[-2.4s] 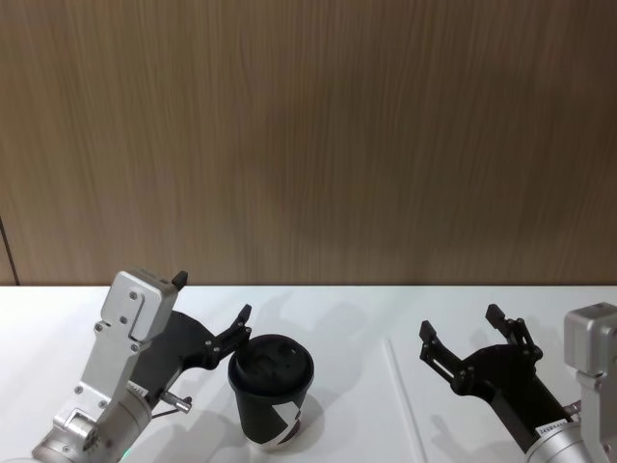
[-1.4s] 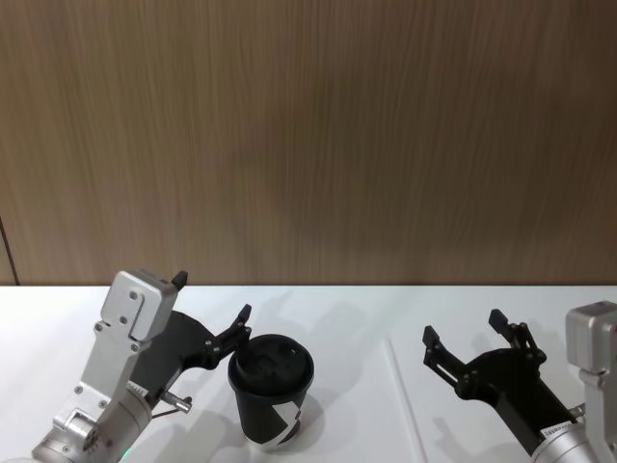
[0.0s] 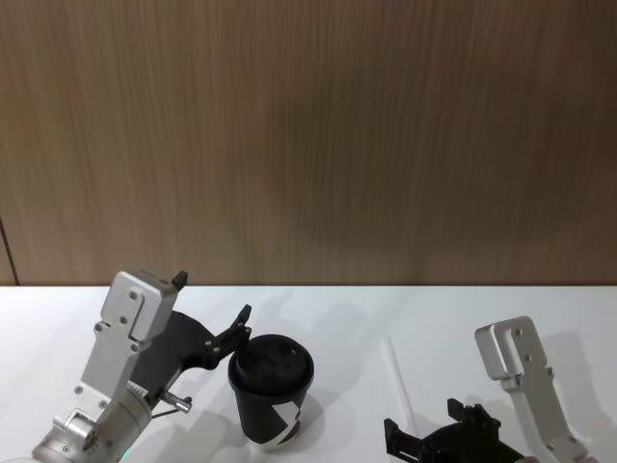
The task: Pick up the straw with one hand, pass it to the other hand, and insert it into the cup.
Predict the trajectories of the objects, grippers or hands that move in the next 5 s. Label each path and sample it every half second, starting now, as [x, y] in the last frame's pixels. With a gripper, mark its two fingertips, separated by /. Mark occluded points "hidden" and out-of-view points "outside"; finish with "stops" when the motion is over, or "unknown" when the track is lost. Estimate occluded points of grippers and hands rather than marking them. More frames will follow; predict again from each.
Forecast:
white straw: [405, 403] [405, 403] [405, 403] [405, 403] [406, 404] [395, 405] [395, 389] [410, 333] [418, 260] [412, 210] [382, 186]
robot's right gripper: [390, 424]/[450, 403] [395, 439]/[456, 417] [399, 444]/[459, 422] [408, 444]/[455, 426] [416, 454]/[436, 446] [420, 460]/[426, 457] [423, 438]/[425, 437] [438, 374]/[440, 373] [448, 312]/[450, 311] [434, 277]/[437, 276] [409, 266]/[411, 265]

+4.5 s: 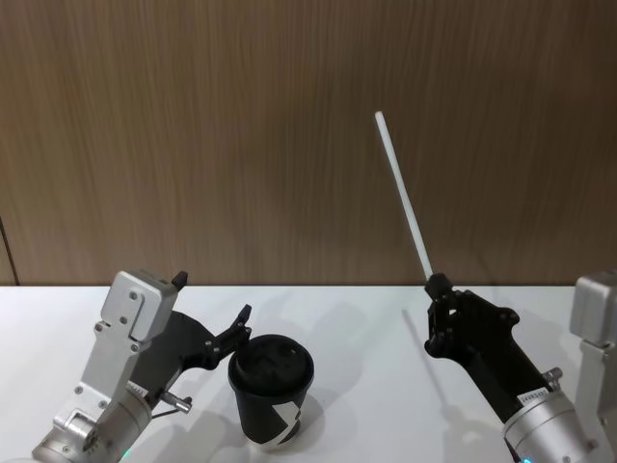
white straw: [412, 210] [382, 186] [324, 197] [281, 204] [269, 205] stops
robot's left gripper: [184, 273]/[246, 307] [184, 273]/[246, 307] [184, 273]/[246, 307] [184, 273]/[246, 307] [184, 271]/[246, 303] [185, 254]/[247, 286] [164, 247]/[223, 279] [159, 250]/[205, 283] [170, 240]/[205, 275] [207, 222]/[235, 261] [238, 205]/[264, 247]
robot's right gripper: [434, 277]/[437, 276] [409, 266]/[411, 265] [362, 284]/[363, 283] [324, 296]/[326, 295] [316, 294]/[318, 293] stops

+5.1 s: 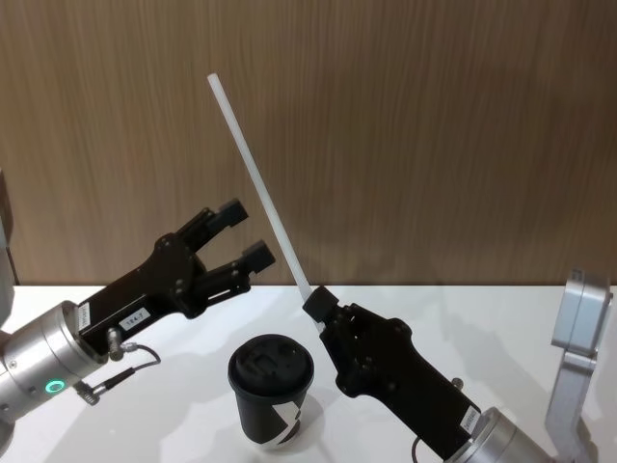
white straw: [267, 204] [267, 204] [267, 204] [267, 204] [265, 203] [256, 202] [250, 201] [247, 201] [247, 207] [246, 218] [249, 230]
robot's left gripper: [243, 202]/[268, 244] [258, 182]/[281, 224] [276, 173]/[295, 206] [288, 165]/[303, 191] [281, 160]/[288, 173] [271, 164]/[272, 167] [267, 166]/[267, 167] [266, 167]/[266, 168] [263, 174]/[263, 175] [264, 191]/[265, 192] [262, 205]/[264, 206]
robot's right gripper: [314, 293]/[315, 292] [314, 293]/[315, 292] [314, 293]/[315, 292] [314, 293]/[315, 292] [314, 293]/[315, 292] [314, 293]/[315, 292] [313, 293]/[316, 291] [297, 295]/[321, 281] [287, 303]/[331, 277] stops

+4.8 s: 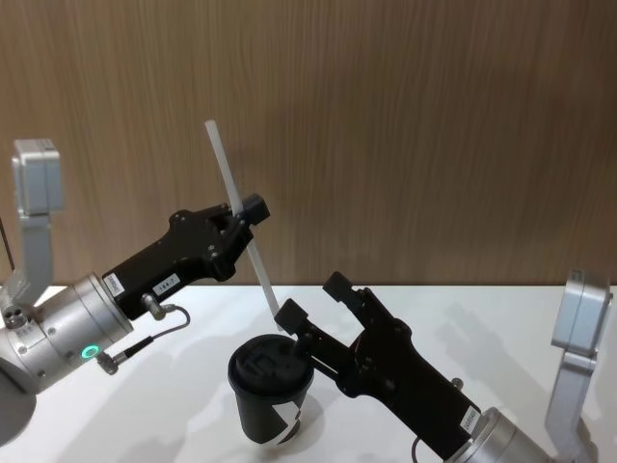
white straw: [246, 226] [254, 235] [258, 239] [261, 243] [262, 245] [263, 247] [266, 247] [270, 250] [272, 254] stops
robot's left gripper: [261, 199]/[263, 200] [267, 211]/[268, 212] [273, 217]/[275, 218] [272, 218]/[274, 219] [274, 221]/[275, 222] [275, 222]/[276, 223] [278, 220]/[280, 221] [284, 226]/[285, 227] [286, 229]/[287, 230] stops

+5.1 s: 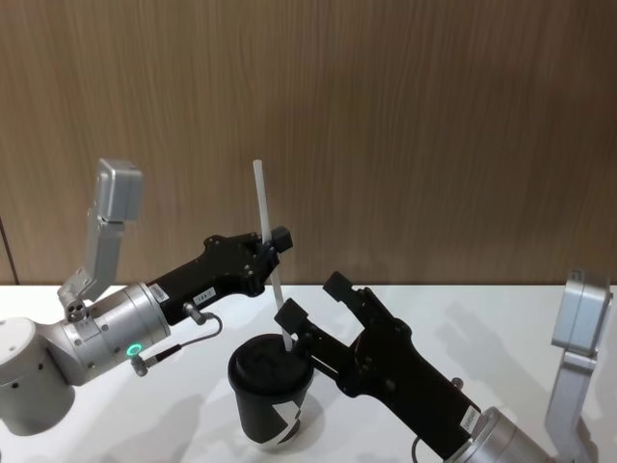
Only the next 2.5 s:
white straw: [273, 258] [279, 264] [288, 281] [295, 312] [296, 329] [297, 329]
robot's left gripper: [287, 232]/[288, 233] [293, 238]/[295, 239] [304, 252]/[305, 253] [306, 255]/[324, 269] [283, 247]/[321, 279] [257, 255]/[302, 292]

